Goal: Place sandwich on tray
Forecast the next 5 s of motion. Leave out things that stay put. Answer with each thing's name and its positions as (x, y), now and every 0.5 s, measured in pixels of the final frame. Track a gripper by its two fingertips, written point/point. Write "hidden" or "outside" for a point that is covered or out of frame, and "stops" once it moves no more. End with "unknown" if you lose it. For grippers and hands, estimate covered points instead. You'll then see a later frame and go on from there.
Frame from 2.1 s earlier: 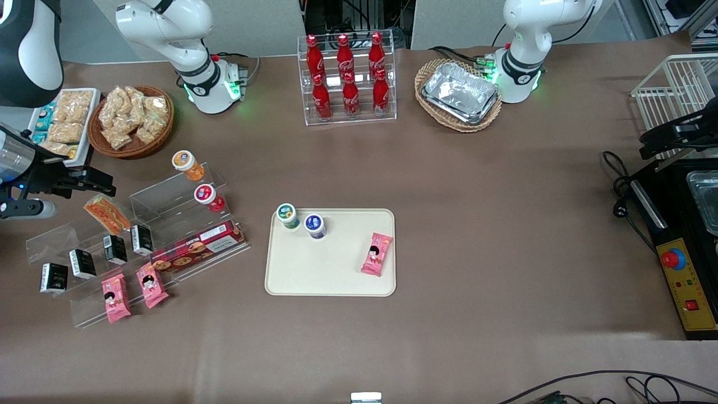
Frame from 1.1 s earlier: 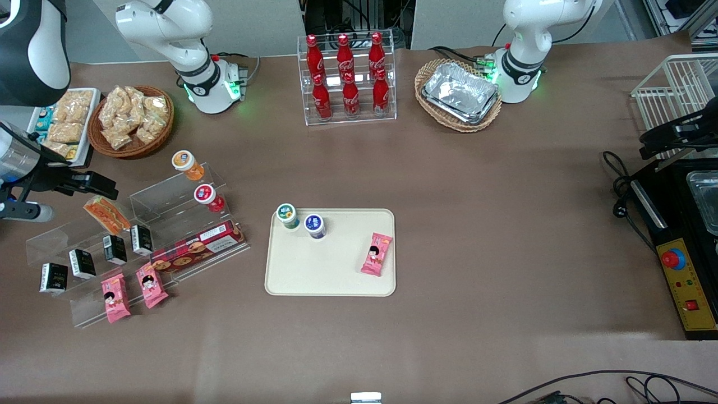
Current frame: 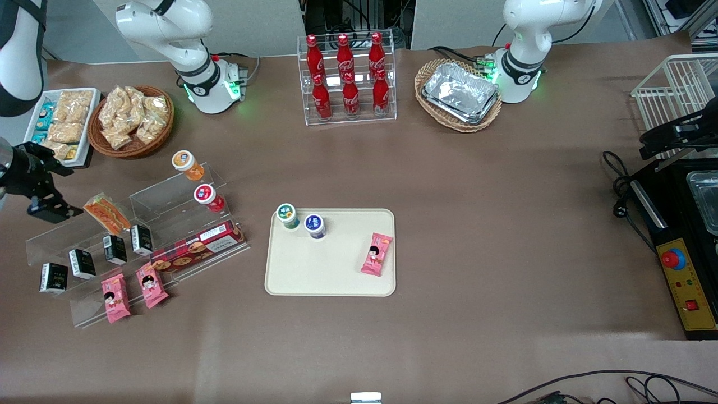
wrapped triangular sandwich: (107, 213) (107, 213) (107, 213) (107, 213) (107, 213) (107, 213) (106, 214) (104, 216) (104, 209) (142, 204) (189, 201)
gripper: (72, 176)/(80, 213) (68, 183)/(67, 221) (62, 189)/(55, 227) (75, 200)/(54, 233) (94, 195)/(73, 225) (114, 191)/(92, 218) (113, 204)/(98, 221) (104, 210)/(96, 220) (102, 201)/(98, 208) (142, 196)/(141, 203) (186, 190)/(185, 197)

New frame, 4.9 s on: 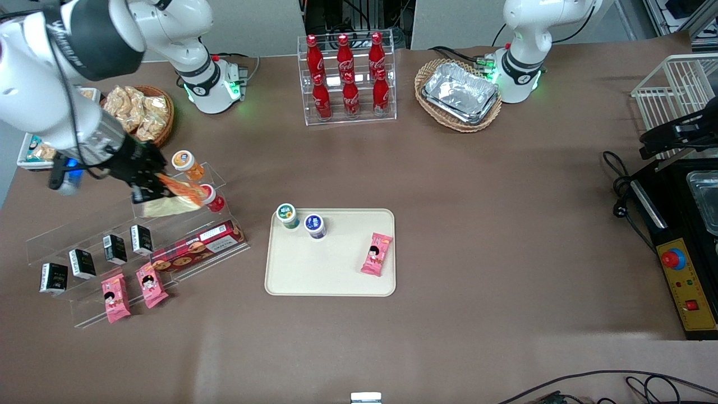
wrapped triangular sandwich: (175, 199) (247, 211) (297, 235) (310, 252) (322, 268) (323, 272) (324, 275) stops
gripper: (174, 188)/(174, 196) (248, 202)/(248, 209) (298, 230)/(298, 237) (317, 257)/(317, 263) (326, 262)/(326, 268) (330, 270)/(330, 276) (331, 272)/(331, 281) (330, 265)/(329, 294) (323, 257)/(323, 291) (246, 242)/(261, 274) (153, 235)/(183, 255)

